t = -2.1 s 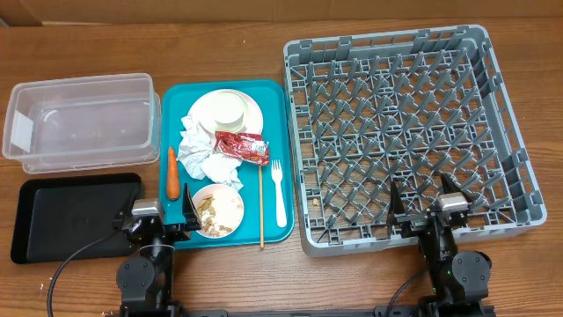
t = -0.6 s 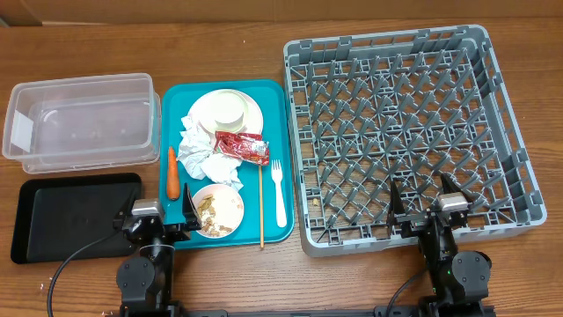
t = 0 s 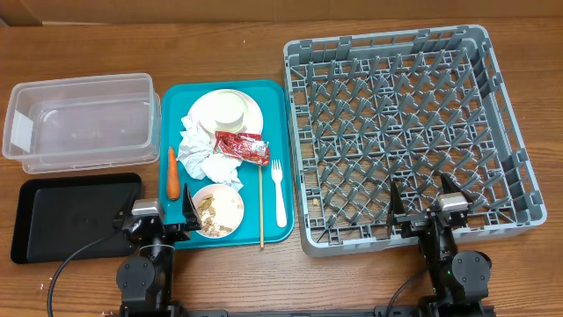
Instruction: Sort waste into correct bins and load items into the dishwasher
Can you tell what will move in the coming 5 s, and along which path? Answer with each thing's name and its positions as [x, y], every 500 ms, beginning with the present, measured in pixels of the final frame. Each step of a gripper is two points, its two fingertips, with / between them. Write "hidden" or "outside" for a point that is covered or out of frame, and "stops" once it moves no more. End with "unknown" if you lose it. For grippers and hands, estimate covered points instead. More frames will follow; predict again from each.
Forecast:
robot's left gripper: [137, 190]/[184, 185] [137, 190]/[184, 185] [137, 190]/[184, 185] [154, 193]/[201, 196] [144, 181]/[196, 185] [177, 156]/[220, 159] [180, 171]/[212, 163] [193, 156]/[222, 153] [202, 145]/[230, 145] [207, 142]/[234, 142] [213, 138]/[236, 138]

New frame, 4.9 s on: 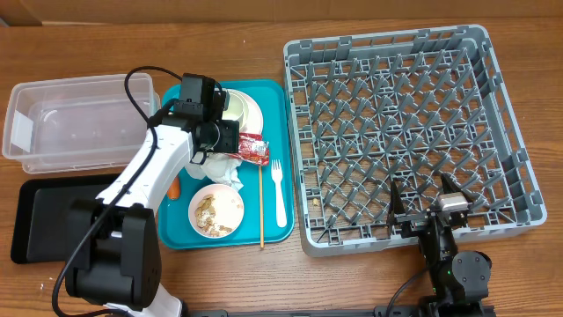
red foil wrapper: [242, 148] [242, 148] [241, 146] [224, 132] [129, 114] [97, 120] [93, 133] hidden [91, 138] stops
robot's left gripper: [212, 138]/[236, 138] [214, 141]/[236, 141] [225, 136]/[226, 136] [204, 123]/[205, 123] [83, 106]/[83, 106] [46, 123]/[68, 113] [19, 105]/[64, 83] [130, 144]/[171, 128] [168, 160]/[204, 157] [175, 156]/[211, 155] [177, 158]/[218, 151]

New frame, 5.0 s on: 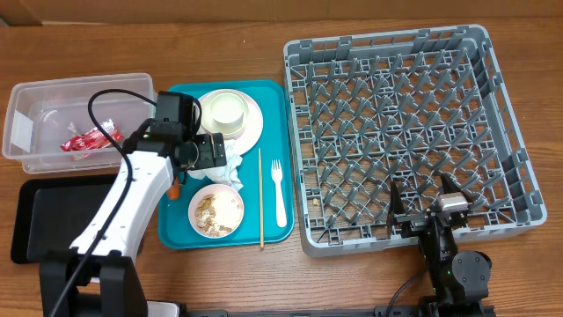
crumpled white napkin: [194, 147] [194, 147] [194, 147] hidden hidden hidden hidden [56, 138] stops
robot's left gripper: [177, 158]/[218, 151] [167, 153]/[206, 144] [171, 151]/[206, 143] [192, 147]/[194, 146] [175, 121]/[175, 121] [78, 99]/[79, 98] [45, 129]/[53, 121] [32, 124]/[53, 103] [91, 119]/[111, 98] [182, 157]/[210, 148] [210, 164]/[238, 164]

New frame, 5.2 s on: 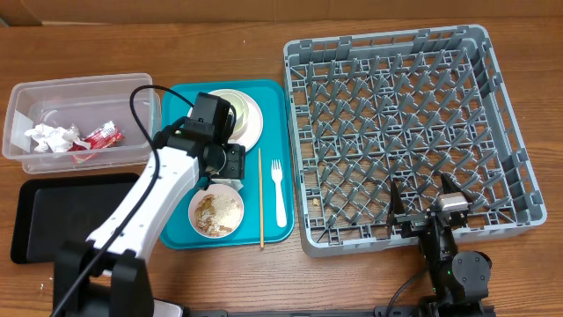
crumpled white napkin: [223, 167] [223, 167] [223, 167] [188, 142] [131, 121] hidden hidden hidden hidden [129, 129] [129, 129]
robot's left gripper: [211, 165]/[239, 165] [215, 167]/[239, 167] [227, 171]/[227, 171] [200, 125]/[200, 125] [105, 103]/[105, 103] [105, 110]/[105, 109] [99, 122]/[133, 103] [153, 151]/[181, 135] [238, 178]/[247, 178] [254, 185]/[258, 185] [238, 197]/[253, 197]

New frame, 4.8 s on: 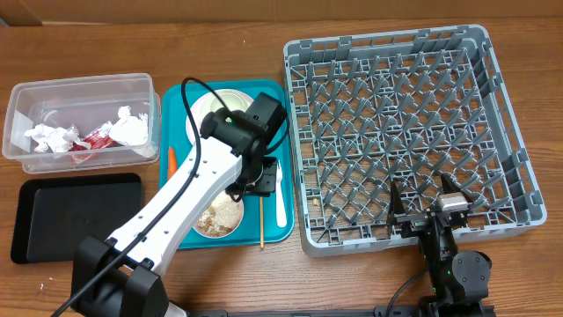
small pink bowl: [216, 210] [216, 210] [216, 210] [216, 210] [216, 210] [216, 210] [216, 211] [214, 211] [212, 211] [196, 195] [179, 178]
rice and food scraps: [216, 213] [216, 213] [216, 213] [216, 213] [216, 213] [216, 213] [216, 213] [214, 214] [212, 214] [196, 198] [179, 182]
robot's left gripper: [245, 189]/[261, 189] [239, 201]/[252, 201] [237, 207]/[251, 206] [237, 207]/[251, 206] [238, 206]/[252, 205] [239, 206]/[251, 205] [240, 209]/[247, 208] [238, 209]/[243, 208] [237, 209]/[237, 209] [236, 200]/[236, 200] [220, 177]/[220, 177]

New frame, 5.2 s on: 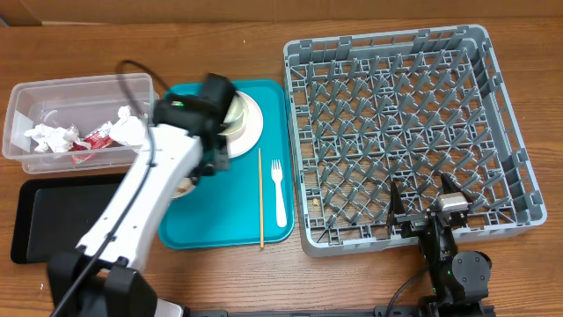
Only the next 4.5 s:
small pink bowl: [172, 172] [119, 180] [94, 192] [93, 196] [86, 186] [84, 176] [83, 173] [88, 172] [122, 167] [176, 159]
rice and food scraps: [172, 175] [118, 184] [91, 197] [92, 212] [92, 221] stops
robot's left gripper: [198, 168]/[198, 168] [134, 166]/[134, 166] [107, 174]/[107, 174] [89, 187]/[89, 186] [82, 180]/[82, 180] [80, 174]/[80, 174] [82, 174]/[82, 173] [82, 174]/[82, 174] [121, 160]/[121, 160] [197, 160]/[197, 160]

